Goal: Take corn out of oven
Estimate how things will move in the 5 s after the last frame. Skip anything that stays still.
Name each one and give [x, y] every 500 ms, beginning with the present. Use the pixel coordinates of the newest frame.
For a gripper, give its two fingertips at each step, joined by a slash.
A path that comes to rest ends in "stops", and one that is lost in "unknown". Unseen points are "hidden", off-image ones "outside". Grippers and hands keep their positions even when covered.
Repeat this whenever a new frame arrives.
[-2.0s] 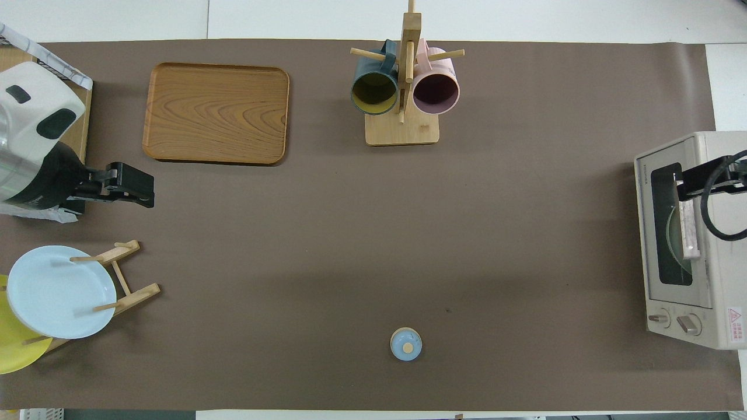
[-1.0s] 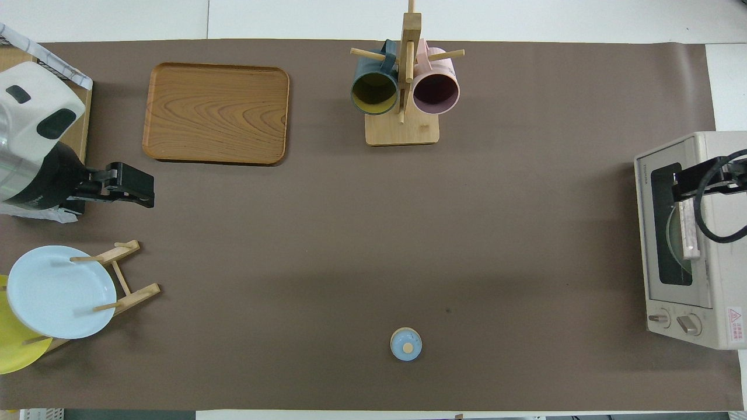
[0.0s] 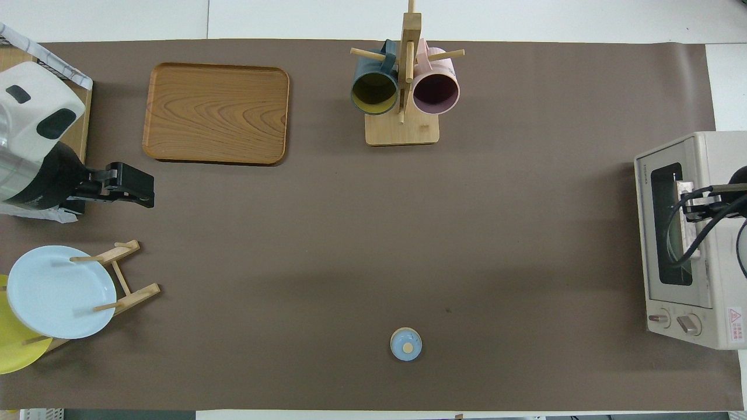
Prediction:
toaster oven door: [673, 222] [673, 222] [673, 222] [671, 222] [653, 223] [627, 225] [611, 228] stops
robot's right gripper: [695, 221]/[694, 221] [687, 224]/[686, 223] [694, 224]/[693, 224] [689, 226]/[688, 226] [651, 224]/[651, 224] [588, 218]/[588, 218] [563, 219]/[563, 219] [560, 217]/[560, 217] [586, 217]/[570, 217] [627, 227]/[592, 228] [624, 236]/[600, 237]

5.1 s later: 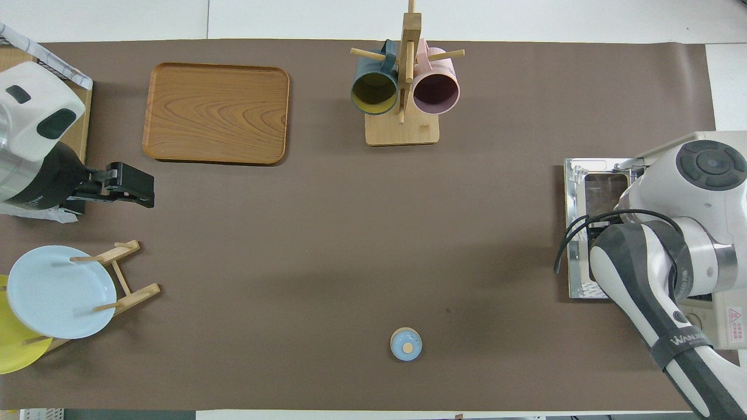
light green plate: hidden hidden [510, 223] [429, 238] [403, 244] stops
yellow corn cob: hidden hidden hidden [442, 237] [418, 242] [407, 245] hidden [402, 246] stops
robot's left gripper: [144, 197]/[78, 203] [144, 197]/[78, 203] [144, 197]/[78, 203] [143, 196]/[77, 203] [143, 196]/[77, 203] [143, 194]/[77, 201] [163, 181]/[102, 197] [258, 178]/[207, 201] [355, 180]/[319, 213] [392, 191]/[364, 224] [409, 205]/[381, 237]
robot's right gripper: [622, 237]/[612, 238] [572, 223]/[572, 223] [454, 225]/[453, 226] [379, 239]/[378, 238] [367, 238]/[357, 236] [382, 222]/[363, 220] [466, 204]/[465, 204] [527, 224]/[527, 224] [550, 235]/[549, 235] [563, 237]/[562, 237] [571, 237]/[570, 237]

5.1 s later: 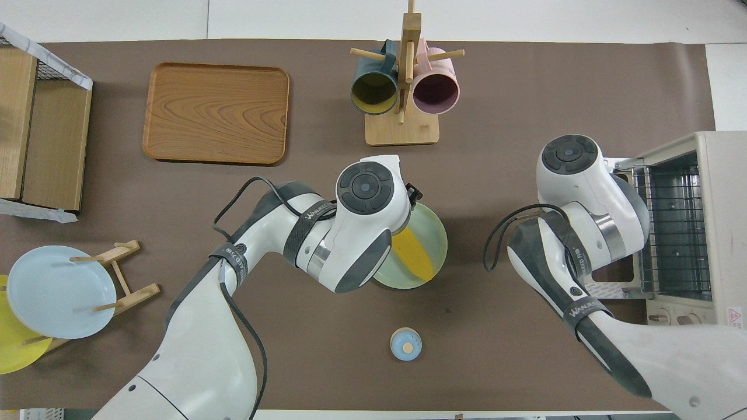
toaster oven door: [607, 229] [659, 223] [673, 222] stops
yellow corn cob: [406, 244] [408, 243] [389, 224] [360, 198] [279, 143] [235, 112] stops
robot's left gripper: [408, 207]/[381, 239] [409, 218]/[387, 242] [405, 220]/[389, 236] [327, 158]/[305, 170] [243, 113]/[219, 119] [234, 95]/[213, 99] [239, 96]/[218, 99] [241, 91]/[201, 97] [189, 107]/[136, 113] [135, 169]/[70, 177] [138, 199]/[73, 208]
robot's right gripper: [579, 236]/[578, 236] [662, 234]/[662, 234] [688, 241]/[687, 241] [723, 226]/[694, 228] [739, 211]/[672, 216] [728, 211]/[662, 218] [735, 210]/[669, 216] [740, 209]/[673, 215] stops

